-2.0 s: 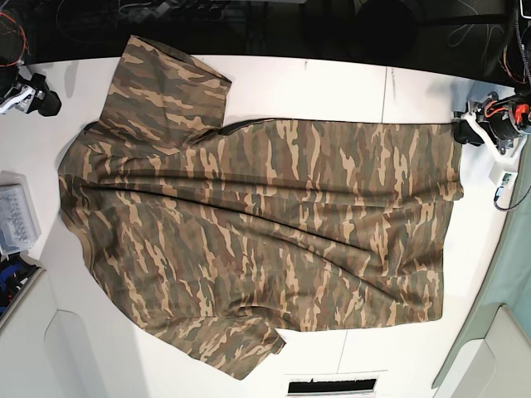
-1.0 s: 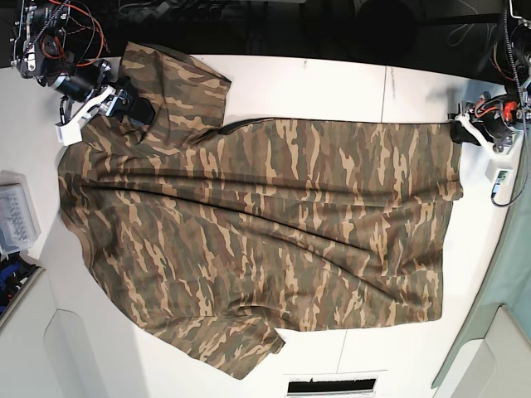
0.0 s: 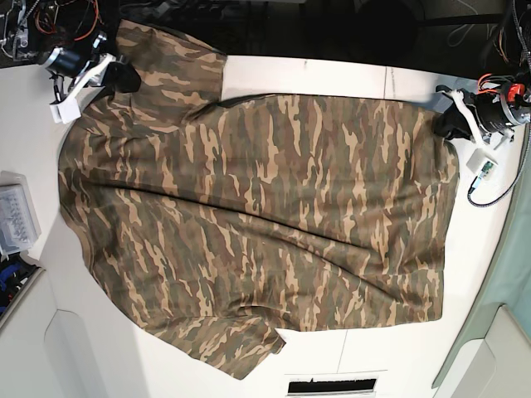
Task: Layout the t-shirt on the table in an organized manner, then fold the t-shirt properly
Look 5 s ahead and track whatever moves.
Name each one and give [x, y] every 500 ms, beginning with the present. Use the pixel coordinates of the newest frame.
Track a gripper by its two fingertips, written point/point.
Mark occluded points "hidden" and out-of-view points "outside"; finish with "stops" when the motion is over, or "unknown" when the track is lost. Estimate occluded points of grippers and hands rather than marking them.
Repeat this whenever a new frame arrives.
camouflage t-shirt: [251, 201] [251, 197] [254, 211] [261, 240] [261, 240] [261, 240] [261, 240] [260, 237] [254, 215] [243, 174] [243, 170]
robot's left gripper: [438, 140]/[436, 139] [481, 138]/[479, 137] [485, 170]/[482, 169] [459, 206]/[457, 205] [458, 216]/[443, 213] [469, 189]/[452, 193] [471, 171]/[457, 180] [432, 175]/[427, 178] [451, 155]/[449, 155] [448, 117]/[445, 117] [474, 152]/[458, 148]
robot's right gripper: [130, 104]/[129, 104] [88, 89]/[88, 89] [74, 157]/[73, 157] [80, 224]/[80, 224] [69, 234]/[52, 223] [55, 195]/[39, 178] [67, 200]/[54, 181] [105, 221]/[95, 210] [71, 191]/[70, 191] [56, 125]/[55, 124] [11, 174]/outside

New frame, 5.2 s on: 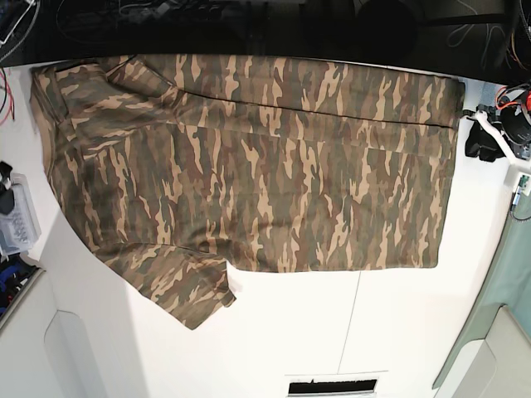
camouflage t-shirt: [243, 169] [243, 169] [243, 169] [243, 169] [247, 173] [241, 152] [237, 140] [238, 140] [239, 140] [242, 131] [246, 122]
robot's left gripper: [481, 163]/[465, 159] [489, 180]/[470, 176] [466, 222]/[449, 221] [430, 233]/[414, 234] [437, 228]/[436, 228] [450, 203]/[449, 202] [431, 169]/[428, 167] [434, 167]/[431, 164] [436, 168]/[433, 166] [439, 175]/[437, 174] [453, 167]/[451, 165]
robot's right gripper: [2, 217]/outside [48, 253]/[31, 244] [79, 241]/[64, 233] [98, 244]/[83, 236] [82, 266]/[81, 266] [52, 223]/[51, 223] [64, 187]/[47, 183] [78, 265]/[60, 258] [135, 244]/[117, 240] [129, 239]/[128, 239] [93, 208]/[92, 208]

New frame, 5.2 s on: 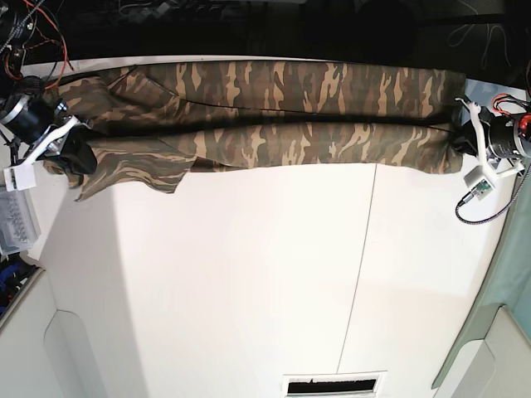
camouflage t-shirt: [247, 119] [247, 116] [247, 114] [246, 113] [241, 112] [236, 111] [242, 118] [235, 121] [216, 118] [217, 118] [221, 120]
robot's left gripper: [453, 153]/[451, 151] [462, 143]/[447, 133] [476, 148]/[460, 146] [476, 131]/[455, 130] [461, 116]/[441, 116] [434, 119]/[426, 118] [465, 151]/[462, 150] [353, 163]/[350, 160] [278, 135]/[259, 120] [262, 133]/[243, 117] [262, 137]/[244, 120]
robot's right gripper: [84, 184]/[83, 184] [101, 131]/[85, 132] [69, 169]/[69, 169] [106, 141]/[106, 141] [106, 142]/[106, 142] [106, 142]/[106, 142] [107, 144]/[107, 144] [107, 144]/[106, 144] [99, 154]/[81, 152] [75, 142]/[52, 135] [99, 142]/[97, 141]

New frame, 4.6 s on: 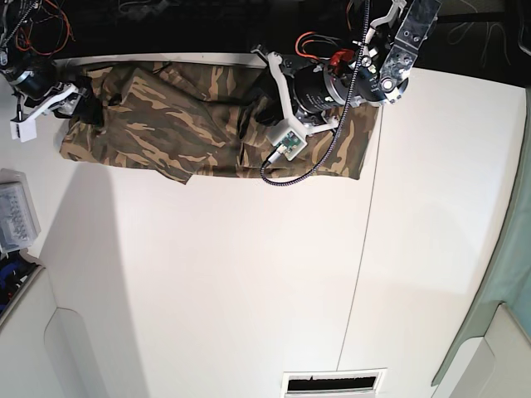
camouflage t-shirt: [218, 119] [222, 120] [154, 138] [220, 143] [225, 139] [229, 139] [232, 139] [249, 140] [267, 145] [274, 148] [273, 146]
robot's left gripper: [261, 134]/[243, 118] [258, 148]/[239, 130] [318, 179]/[297, 166] [315, 140]/[296, 131] [334, 155]/[314, 146] [350, 209]/[349, 208] [251, 117]/[250, 116] [301, 172]/[300, 172] [301, 198]/[300, 198] [314, 242]/[313, 242] [255, 188]/[254, 187]
robot's right gripper: [91, 138]/[68, 133] [95, 143]/[93, 142] [37, 173]/[35, 173] [206, 174]/[203, 176] [278, 156]/[252, 173] [133, 238]/[133, 239] [181, 218]/[181, 218] [181, 169]/[181, 169] [223, 135]/[223, 135] [211, 160]/[211, 160] [147, 159]/[147, 159]

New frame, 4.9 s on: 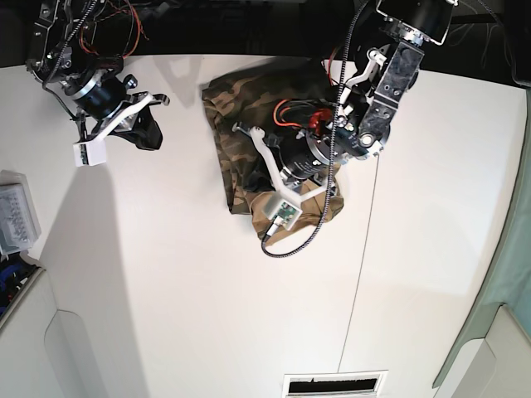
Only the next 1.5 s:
robot's left gripper: [250, 198]/[249, 198] [238, 179]/[236, 178] [258, 190]/[257, 189] [369, 57]/[368, 56]
robot's right gripper: [153, 161]/[153, 161] [141, 159]/[141, 159] [136, 147]/[136, 147] [126, 65]/[126, 65]

